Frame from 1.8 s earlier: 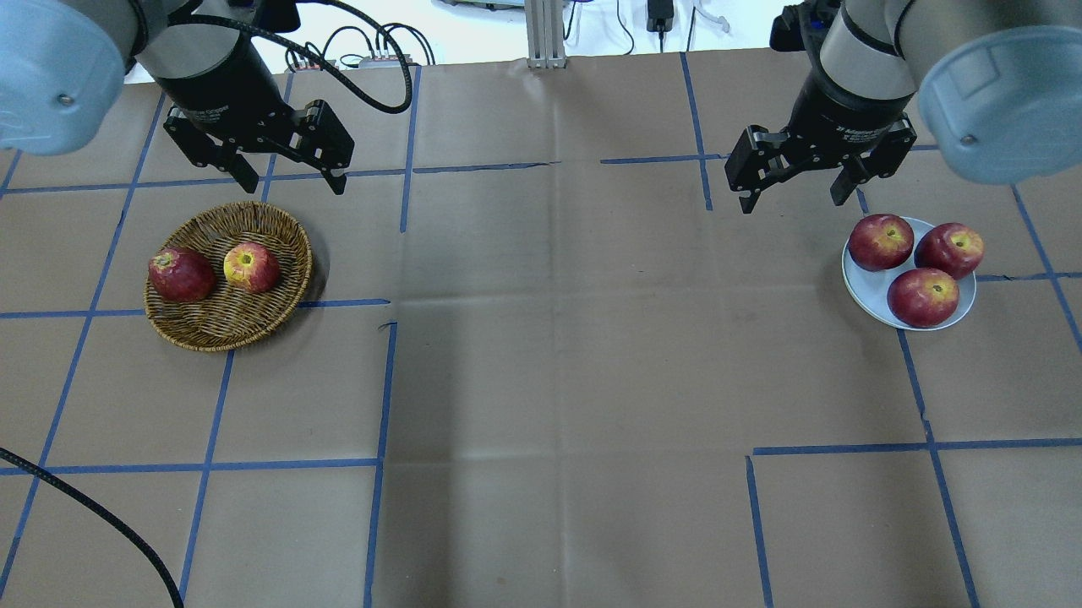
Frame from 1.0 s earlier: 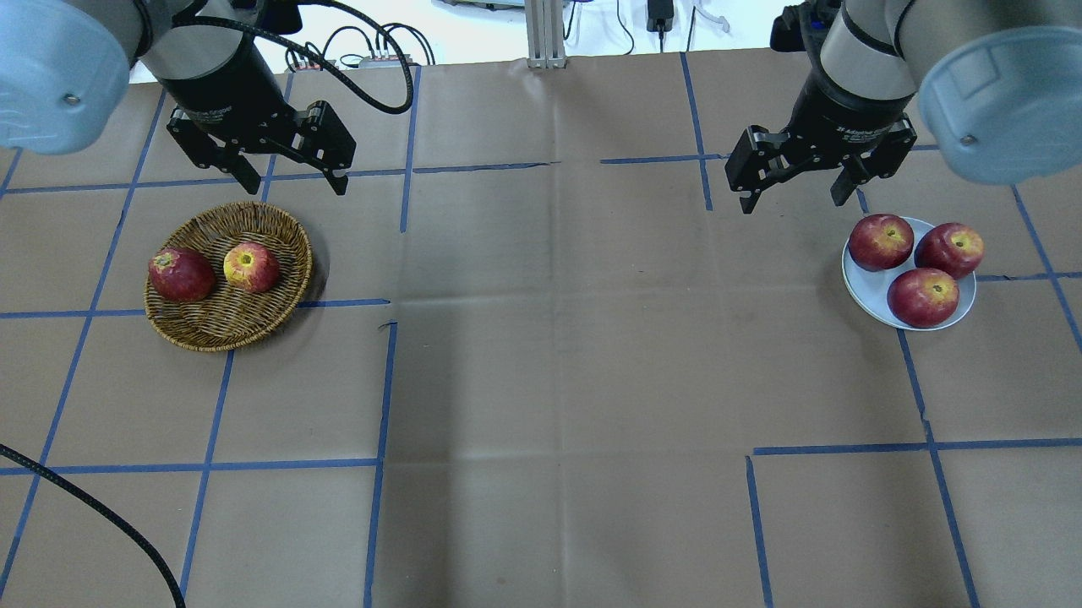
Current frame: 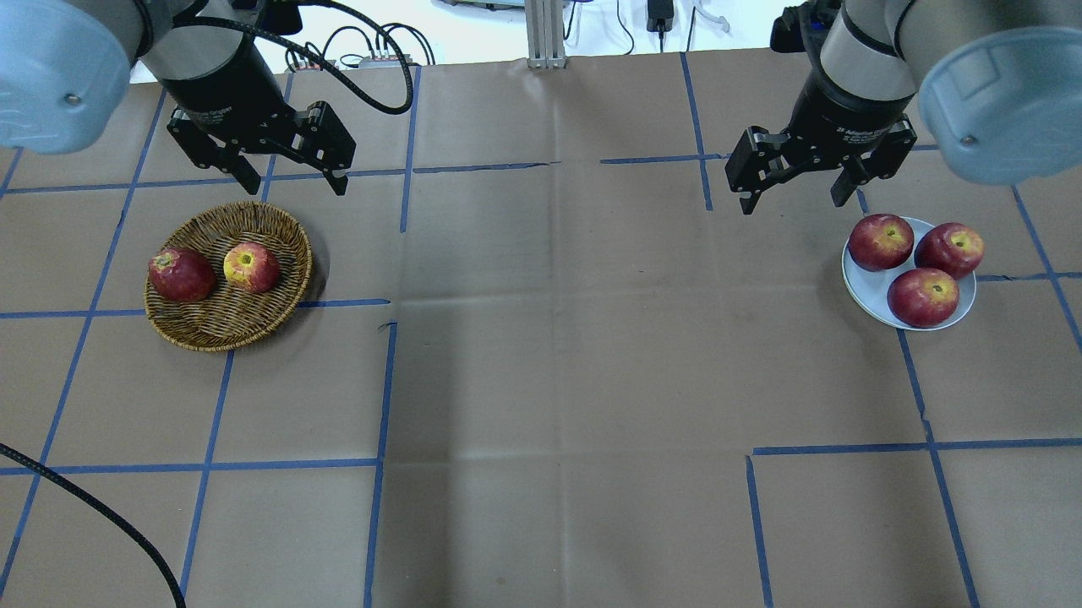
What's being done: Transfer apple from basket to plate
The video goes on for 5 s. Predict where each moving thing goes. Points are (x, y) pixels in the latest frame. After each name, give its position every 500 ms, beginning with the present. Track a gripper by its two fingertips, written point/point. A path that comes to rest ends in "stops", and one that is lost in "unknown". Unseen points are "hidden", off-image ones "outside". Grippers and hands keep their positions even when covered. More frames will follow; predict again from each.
red-yellow apple: (250, 267) (250, 267) (250, 267) (250, 267) (250, 267) (250, 267) (250, 267) (266, 267) (327, 265) (389, 264) (499, 274)
robot's left gripper: (260, 188)/(340, 189) (260, 188)/(340, 189) (260, 191)/(340, 192) (232, 213)/(303, 212) (209, 244)/(270, 243) (221, 253)/(277, 254) (211, 257)/(267, 261) (226, 269)/(276, 271) (233, 253)/(266, 257) (340, 255)/(376, 260) (491, 277)/(526, 281)

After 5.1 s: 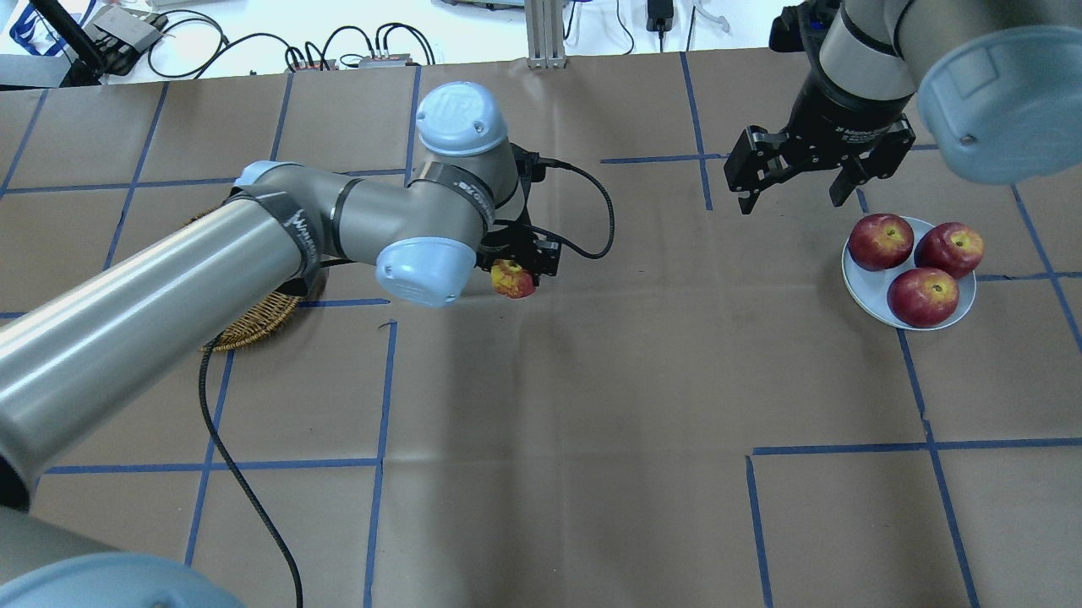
red-yellow apple: (514, 275) (544, 271) (549, 273) stops
robot's left gripper: (500, 276)/(536, 279) (533, 270)/(567, 274) (534, 273)/(569, 277) (523, 262)/(580, 269) (435, 191)/(501, 192) (277, 201)/(357, 198) (204, 238)/(292, 236) (209, 245)/(294, 244) (216, 237)/(299, 236) (220, 230)/(302, 229) (224, 230)/(305, 228)
robot's right gripper: (747, 206)/(830, 200) (747, 206)/(830, 200) (747, 207)/(830, 200) (746, 207)/(830, 201) (747, 207)/(830, 200) (734, 199)/(818, 193) (617, 204)/(694, 200) (539, 229)/(606, 226) (527, 253)/(587, 249) (529, 270)/(586, 264) (535, 275)/(582, 270)

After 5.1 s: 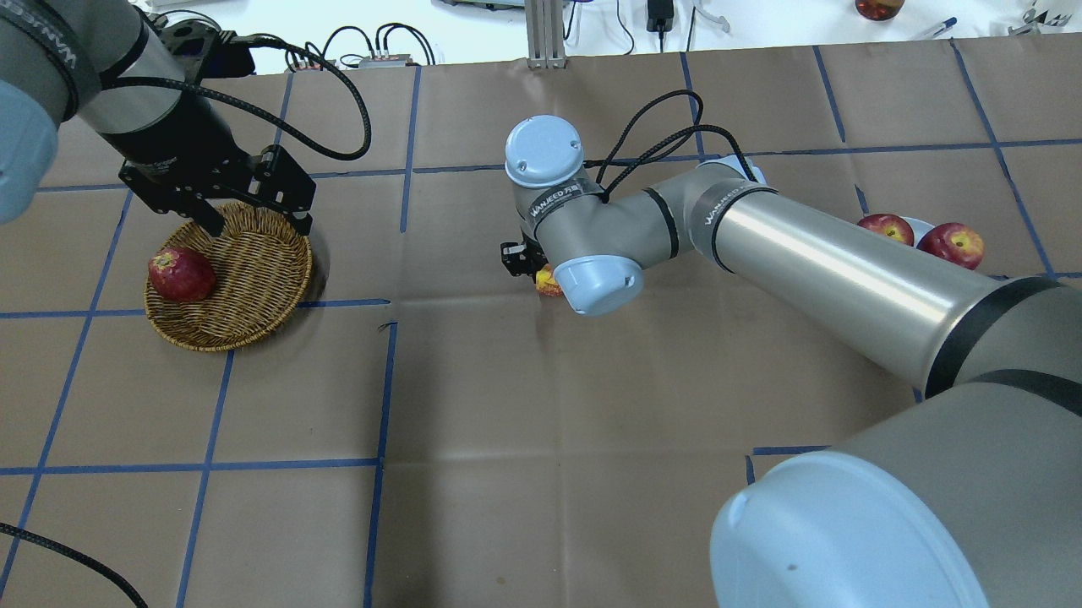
red-yellow apple: (553, 275) (570, 243) (592, 211) (747, 210) (903, 208) (942, 217) (944, 230) (938, 243) stops
robot's right gripper: (536, 275)/(581, 270) (539, 261)/(573, 258) (574, 211)/(612, 208) (740, 186)/(780, 179) (893, 210)/(931, 200) (931, 227)/(966, 216) (925, 232)/(958, 221) (919, 248)/(952, 237) (920, 238)/(977, 218) (917, 181)/(982, 159) (826, 170)/(907, 157)

